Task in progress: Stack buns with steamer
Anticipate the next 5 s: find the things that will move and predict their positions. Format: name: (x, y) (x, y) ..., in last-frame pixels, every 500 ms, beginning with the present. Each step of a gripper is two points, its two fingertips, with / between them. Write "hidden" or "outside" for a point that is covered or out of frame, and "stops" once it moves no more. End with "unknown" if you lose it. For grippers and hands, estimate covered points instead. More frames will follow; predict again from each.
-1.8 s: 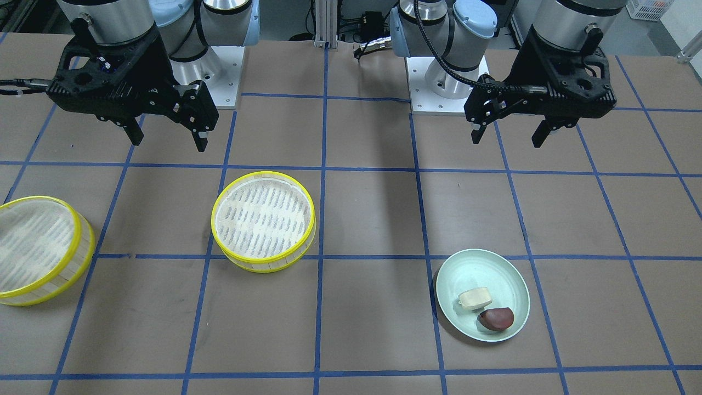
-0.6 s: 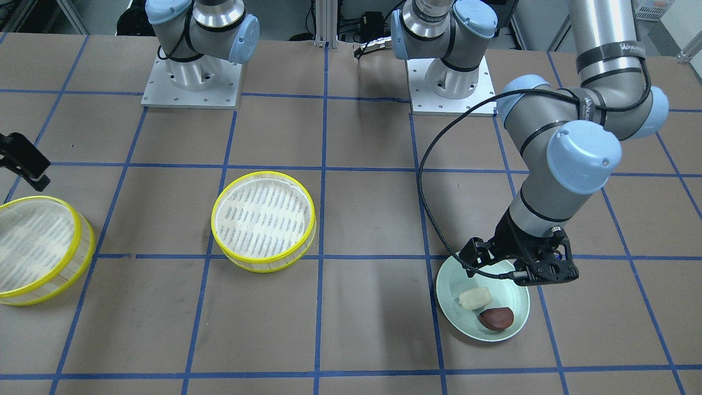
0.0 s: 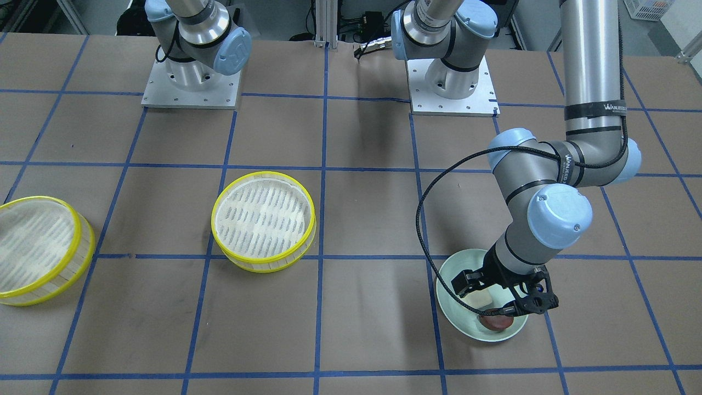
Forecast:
white bun: (475, 297) (477, 299) (461, 293) (406, 270) (333, 240) (277, 223) (288, 215) (292, 213) (292, 213) hidden hidden
yellow-rimmed steamer tray: (36, 250) (36, 250) (36, 251) (34, 255) (31, 253) (34, 242) (61, 227) (122, 220) (188, 216) (217, 212) (246, 208)
robot's left gripper: (499, 286)/(461, 294) (492, 287)/(457, 296) (478, 292)/(470, 294) (451, 275)/(448, 276) (329, 231)/(326, 232) (273, 208)/(267, 209) (290, 202)/(252, 208) (381, 228)/(336, 235) (502, 274)/(458, 277) (522, 309)/(481, 311) (512, 312)/(474, 315)
robot's right gripper: outside outside outside outside outside outside outside (44, 211)/(40, 210) (132, 202)/(128, 201) (182, 199)/(178, 198) (196, 203)/(192, 203)

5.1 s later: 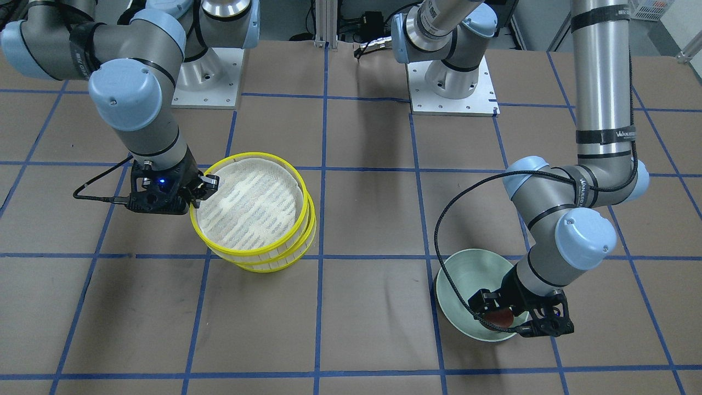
brown bun: (496, 319) (499, 321) (504, 320) (513, 315) (522, 309) (525, 293) (527, 276) (495, 251) (453, 226) (368, 195) (325, 190)
robot's left gripper: (512, 313)/(474, 316) (503, 321)/(486, 323) (505, 322)/(498, 322) (518, 323)/(511, 324) (526, 305)/(519, 306) (532, 283)/(524, 284) (532, 272)/(524, 273) (503, 248)/(495, 249) (458, 221)/(450, 222) (371, 192)/(364, 194) (287, 178)/(280, 180)
robot's right gripper: (198, 203)/(194, 203) (205, 201)/(201, 201) (206, 201)/(202, 201) (207, 201)/(203, 201) (208, 203)/(203, 203) (208, 205)/(204, 205) (209, 203)/(204, 203) (211, 201)/(205, 201) (216, 201)/(176, 200) (187, 174)/(127, 173) (176, 131)/(111, 130)

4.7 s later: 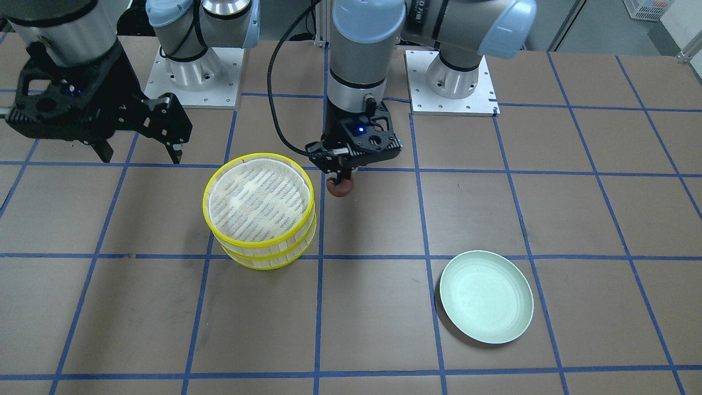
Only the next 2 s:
brown bun: (340, 185) (318, 192) (296, 198) (284, 201) (284, 199)
robot's left gripper: (342, 182)/(335, 184) (276, 182)/(268, 184) (283, 191)/(261, 198) (326, 194)/(282, 205) (432, 192)/(382, 199)
robot's right gripper: (178, 157)/(115, 156) (179, 122)/(114, 121) (183, 120)/(120, 119) (184, 120)/(122, 119) (188, 126)/(127, 126)

